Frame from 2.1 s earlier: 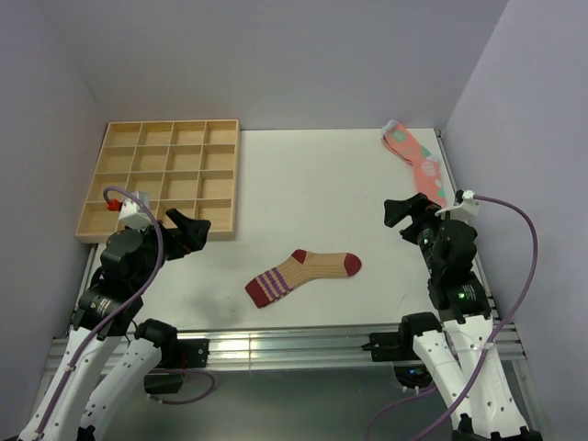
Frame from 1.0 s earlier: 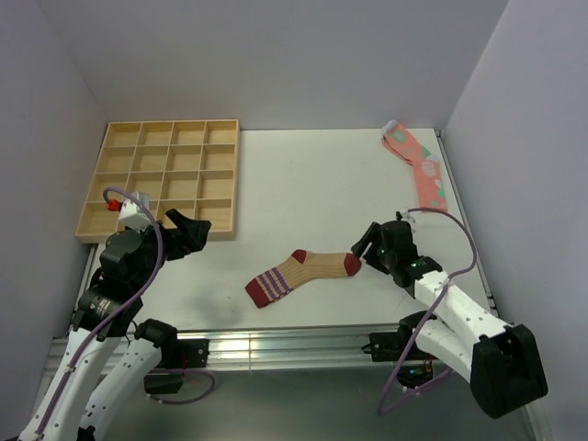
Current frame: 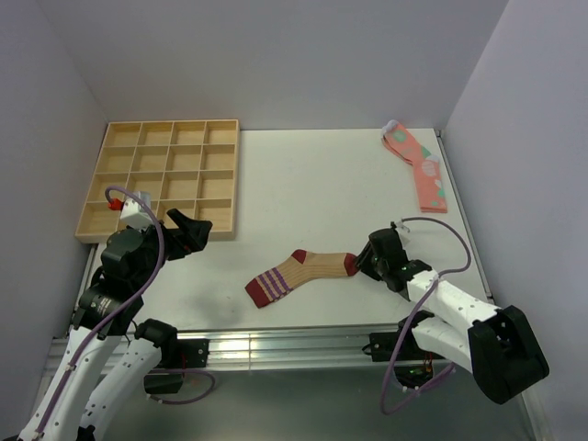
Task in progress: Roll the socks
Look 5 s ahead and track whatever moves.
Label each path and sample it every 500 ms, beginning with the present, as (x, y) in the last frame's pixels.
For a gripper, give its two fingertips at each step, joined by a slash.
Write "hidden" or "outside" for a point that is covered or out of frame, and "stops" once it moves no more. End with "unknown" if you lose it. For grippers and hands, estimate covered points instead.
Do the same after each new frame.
tan sock with maroon ends and purple stripes: (300, 274) (301, 272) (304, 269) (307, 267) (300, 271) (292, 274) (290, 276) stops
robot's left gripper: (182, 229)/(209, 221) (183, 229)/(210, 222) (223, 246)/(239, 241) (262, 276)/(264, 276) (270, 286)/(271, 285) (271, 285)/(272, 285) (270, 284)/(271, 283) (267, 284)/(267, 284) (263, 283)/(264, 283) (256, 273)/(259, 272) (280, 271)/(281, 271)
robot's right gripper: (355, 260)/(363, 265) (355, 262)/(357, 263) (358, 247)/(358, 247) (354, 244)/(354, 244) (330, 250)/(330, 250) (284, 262)/(284, 262) (275, 274)/(275, 274) (271, 281)/(271, 281) (264, 284)/(271, 283) (265, 278)/(275, 277) (289, 257)/(297, 259)

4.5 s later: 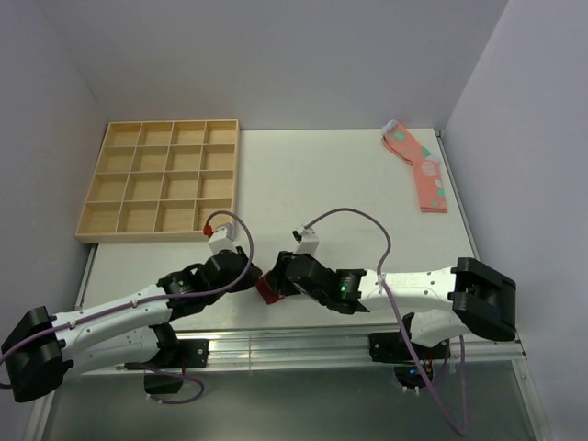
tan sock with maroon ends and purple stripes: (287, 278) (288, 278) (289, 277) (287, 274) (287, 271) (290, 265) (290, 264) (290, 264) (288, 267) stops
robot's left gripper: (257, 271)/(260, 270) (280, 272)/(281, 272) (278, 284)/(278, 284) (275, 285)/(275, 285) (271, 278)/(271, 278) (279, 250)/(279, 250) (281, 246)/(282, 246) (256, 256)/(256, 256) (264, 257)/(264, 257) (265, 259)/(265, 259) (273, 246)/(282, 246)
robot's right gripper: (266, 277)/(276, 276) (291, 256)/(299, 258) (303, 255)/(308, 256) (295, 253)/(298, 254) (304, 262)/(305, 262) (307, 288)/(308, 288) (318, 256)/(321, 257) (316, 267)/(319, 267) (305, 277)/(307, 278) (300, 280)/(302, 280) (304, 270)/(306, 270)

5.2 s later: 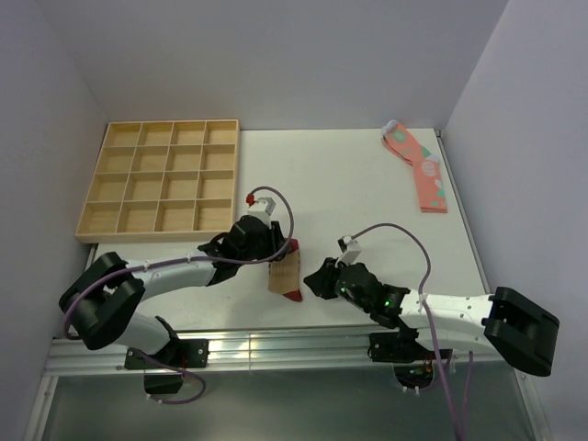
tan sock with maroon ends and purple stripes: (285, 269) (284, 268) (285, 263) (287, 259) (289, 257) stops
robot's left gripper: (282, 246)/(290, 247) (283, 244)/(290, 245) (291, 240)/(297, 241) (291, 238)/(297, 239) stops
robot's right gripper: (304, 278)/(308, 277) (286, 281)/(292, 278) (279, 283)/(289, 276) (275, 284)/(286, 275) (275, 283)/(284, 276) (280, 278)/(288, 272) (288, 277)/(297, 270) (287, 277)/(299, 267) (287, 282)/(298, 271) (283, 281)/(294, 270) (282, 273)/(288, 269)

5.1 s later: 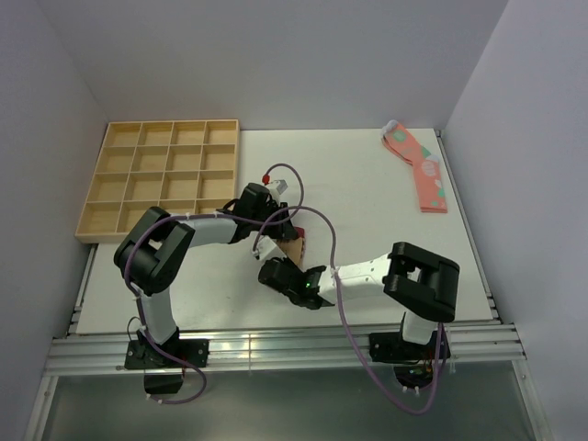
tan sock with maroon ends and purple stripes: (290, 255) (289, 257) (288, 259) (288, 258) (287, 258) (287, 258) (286, 259) (283, 263) (279, 269) (278, 273) (276, 275)
robot's left gripper: (290, 235)/(296, 235) (290, 237)/(295, 238) (288, 240)/(294, 241) (288, 240)/(294, 241) (288, 240)/(294, 241) (289, 240)/(294, 241) (289, 240)/(294, 241) (288, 242)/(294, 242) (277, 243)/(290, 243) (264, 234)/(274, 234) (259, 266)/(266, 266)
robot's right gripper: (282, 273)/(286, 269) (279, 277)/(283, 273) (266, 279)/(276, 271) (274, 281)/(284, 271) (276, 287)/(285, 277) (279, 287)/(287, 277) (279, 282)/(283, 278) (285, 284)/(287, 283) (283, 288)/(285, 287) (284, 296)/(285, 295) (277, 296)/(278, 295)

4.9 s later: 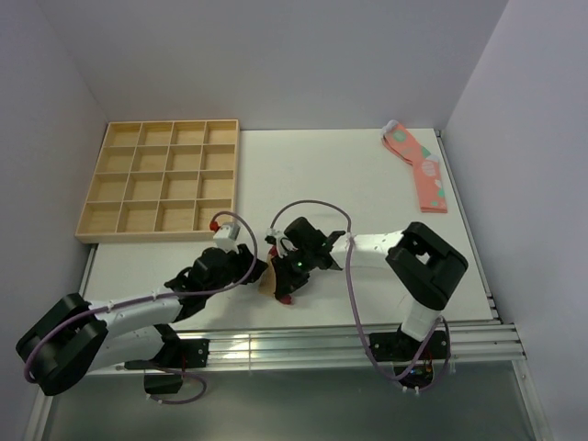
tan sock with maroon ends and purple stripes: (276, 276) (278, 273) (280, 271) (282, 269) (283, 267) stops
robot's left gripper: (259, 262)/(266, 263) (263, 266)/(272, 268) (268, 273)/(278, 276) (272, 275)/(281, 279) (274, 277)/(284, 281) (275, 278)/(284, 282) (281, 278)/(284, 279) stops
robot's right gripper: (277, 296)/(278, 295) (281, 294)/(281, 294) (284, 291)/(285, 291) (285, 291)/(285, 290) (286, 287)/(287, 287) (288, 283)/(289, 283) (288, 282)/(289, 282) (290, 280)/(294, 281) (288, 262)/(293, 262) (284, 254)/(289, 253) (290, 257)/(294, 257)

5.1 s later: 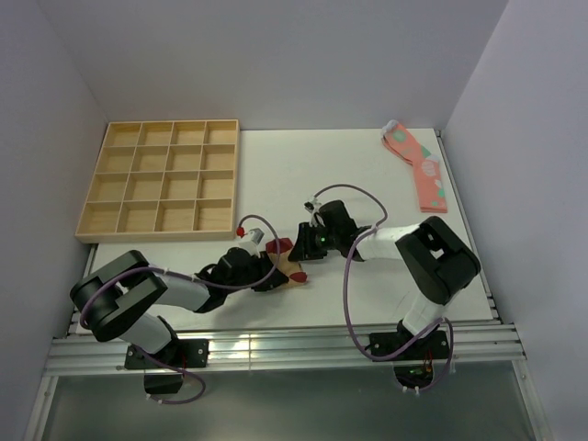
tan sock with maroon ends and purple stripes: (285, 263) (288, 264) (286, 267) (283, 268) (279, 268) (276, 268) (272, 268) (275, 270) (279, 272) stops
robot's left gripper: (285, 279)/(287, 279) (288, 280)/(289, 280) (284, 283)/(285, 283) (280, 285)/(282, 285) (278, 286)/(279, 286) (276, 286)/(278, 285) (262, 278)/(266, 277) (254, 273)/(256, 272) (270, 266)/(272, 266) (266, 268)/(270, 267) (258, 266)/(268, 265)
robot's right gripper: (290, 257)/(294, 257) (298, 246)/(304, 245) (294, 270)/(302, 266) (286, 276)/(294, 270) (284, 285)/(292, 278) (284, 280)/(285, 279) stops

